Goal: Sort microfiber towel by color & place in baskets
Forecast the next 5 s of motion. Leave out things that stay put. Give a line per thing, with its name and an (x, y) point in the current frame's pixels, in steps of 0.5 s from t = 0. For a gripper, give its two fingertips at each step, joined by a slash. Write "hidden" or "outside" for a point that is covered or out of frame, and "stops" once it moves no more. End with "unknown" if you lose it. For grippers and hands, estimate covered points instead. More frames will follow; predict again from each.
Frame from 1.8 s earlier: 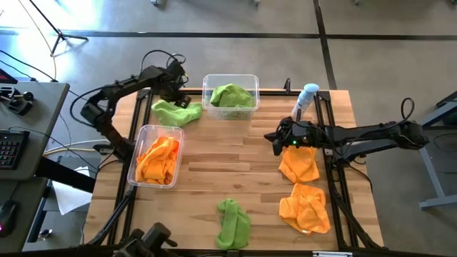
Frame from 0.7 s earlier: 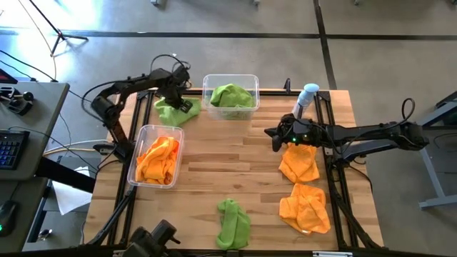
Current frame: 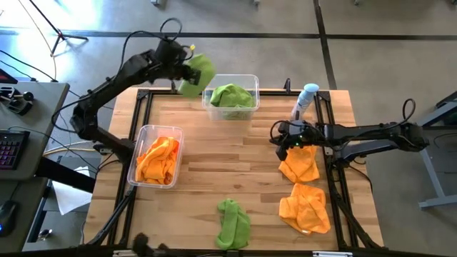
green microfiber towel: (197, 75) (220, 87) (234, 94) stops
robot's left gripper: (192, 72)/(193, 72) (228, 69)/(228, 69) (228, 92)/(228, 92) (226, 95)/(229, 96) (225, 87)/(230, 90) (233, 92)/(237, 96) (241, 106)/(243, 112) (233, 115)/(235, 120) (223, 106)/(224, 112) (219, 115)/(221, 120) (224, 129)/(227, 135)
robot's right gripper: (270, 141)/(270, 141) (270, 141)/(270, 141) (270, 141)/(270, 141) (270, 141)/(270, 141) (270, 141)/(270, 141) (289, 151)/(289, 151) (301, 147)/(301, 147) (298, 149)/(301, 148) (296, 152)/(306, 150) (294, 163)/(303, 160) (286, 164)/(289, 162)

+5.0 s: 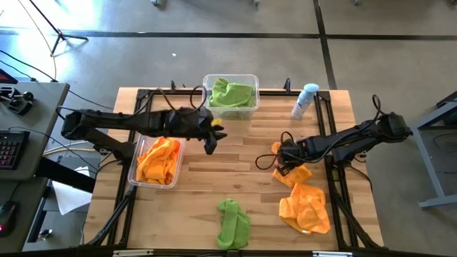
orange microfiber towel: (291, 165) (258, 155) (250, 142) (241, 137) (239, 135) (233, 131) (206, 135) (170, 143) (164, 153) (161, 155) (158, 152)
robot's left gripper: (224, 129)/(227, 135) (225, 139)/(228, 144) (240, 138)/(242, 145) (246, 138)/(248, 146) (245, 137)/(247, 141) (243, 136)/(243, 136) (207, 131)/(207, 131) (169, 141)/(169, 141) (158, 156)/(158, 156) (158, 162)/(158, 163) (156, 158)/(159, 162)
robot's right gripper: (286, 164)/(289, 162) (263, 157)/(263, 157) (256, 146)/(256, 146) (245, 140)/(245, 140) (244, 140)/(245, 139) (247, 143)/(248, 137) (262, 141)/(264, 133) (262, 143)/(265, 136) (247, 142)/(251, 137) (235, 148)/(239, 143) (235, 147)/(239, 142)

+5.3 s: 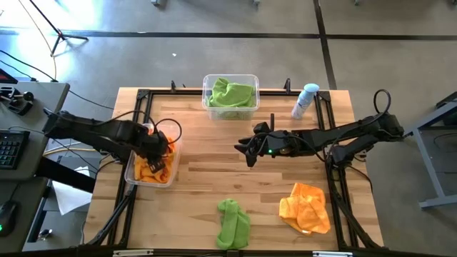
robot's left gripper: (155, 154)/(159, 160) (148, 147)/(152, 153) (148, 149)/(150, 156) (148, 151)/(150, 158) (149, 152)/(152, 158) (150, 157)/(151, 164) (148, 154)/(149, 161) (142, 160)/(141, 167) (149, 159)/(149, 165) (171, 146)/(171, 154) (200, 165)/(201, 174)
robot's right gripper: (235, 147)/(239, 142) (235, 146)/(239, 142) (235, 146)/(239, 142) (235, 145)/(239, 141) (236, 146)/(240, 141) (234, 145)/(238, 141) (212, 152)/(214, 146) (183, 148)/(186, 140) (199, 149)/(202, 142) (218, 166)/(219, 165) (248, 170)/(248, 170)

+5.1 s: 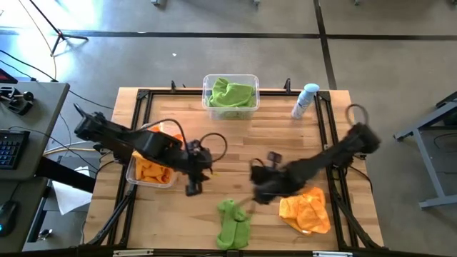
green microfiber towel: (233, 225) (233, 225) (233, 225) (233, 226) (232, 203) (231, 146) (228, 91) (232, 83) (233, 91) (232, 92) (231, 94)
robot's left gripper: (207, 168)/(208, 177) (230, 191)/(229, 200) (234, 203)/(232, 212) (231, 207)/(230, 211) (232, 197)/(232, 197) (227, 130)/(227, 130) (225, 64)/(225, 64) (225, 65)/(225, 65) (229, 85)/(229, 85) (230, 93)/(231, 93) (231, 97)/(234, 99)
robot's right gripper: (256, 175)/(256, 175) (279, 183)/(279, 183) (280, 184)/(280, 184) (280, 184)/(280, 184) (280, 183)/(280, 183) (278, 179)/(278, 179) (277, 168)/(277, 168) (275, 152)/(275, 152) (274, 144)/(274, 144) stops

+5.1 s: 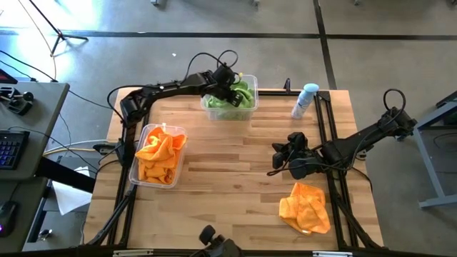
orange microfiber towel: (305, 209) (305, 209) (305, 209) (305, 209) (305, 209) (305, 209) (305, 209) (303, 206) (294, 192) (275, 165) (259, 156)
robot's left gripper: (231, 95)/(235, 98) (229, 87)/(233, 92) (232, 93)/(233, 95) (225, 124)/(225, 124) (211, 145)/(211, 145) (209, 161)/(209, 161) (209, 165)/(209, 165) (209, 165)/(209, 165) (213, 156)/(214, 157) (232, 139)/(234, 151) (243, 134)/(244, 149)
robot's right gripper: (272, 145)/(272, 145) (273, 145)/(273, 145) (273, 145)/(273, 145) (274, 157)/(274, 157) (295, 178)/(295, 178) (305, 199)/(306, 197) (299, 206)/(303, 197) (294, 210)/(297, 205) (293, 193)/(293, 193) (281, 165)/(281, 165) (248, 142)/(248, 142)

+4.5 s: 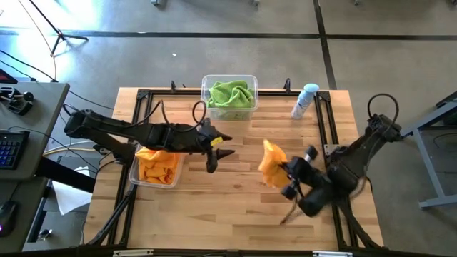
orange microfiber towel: (161, 146) (161, 146) (161, 146) (161, 146) (161, 146) (161, 149) (159, 155) stops
orange microfiber towel: (275, 165) (259, 156) (244, 147) (223, 138) (194, 129) (170, 139) (161, 150) stops
robot's left gripper: (232, 139)/(234, 151) (243, 134)/(244, 149) (242, 130)/(244, 144) (241, 132)/(241, 132) (212, 120)/(212, 120) (168, 133)/(168, 133) (163, 158)/(164, 158) (163, 156)/(167, 157) (162, 150)/(169, 154) (163, 145)/(170, 150) (163, 144)/(167, 151)
robot's right gripper: (281, 165)/(281, 165) (248, 142)/(248, 142) (238, 137)/(238, 137) (240, 140)/(241, 137) (255, 151)/(258, 144) (261, 151)/(265, 145) (259, 153)/(263, 147) stops

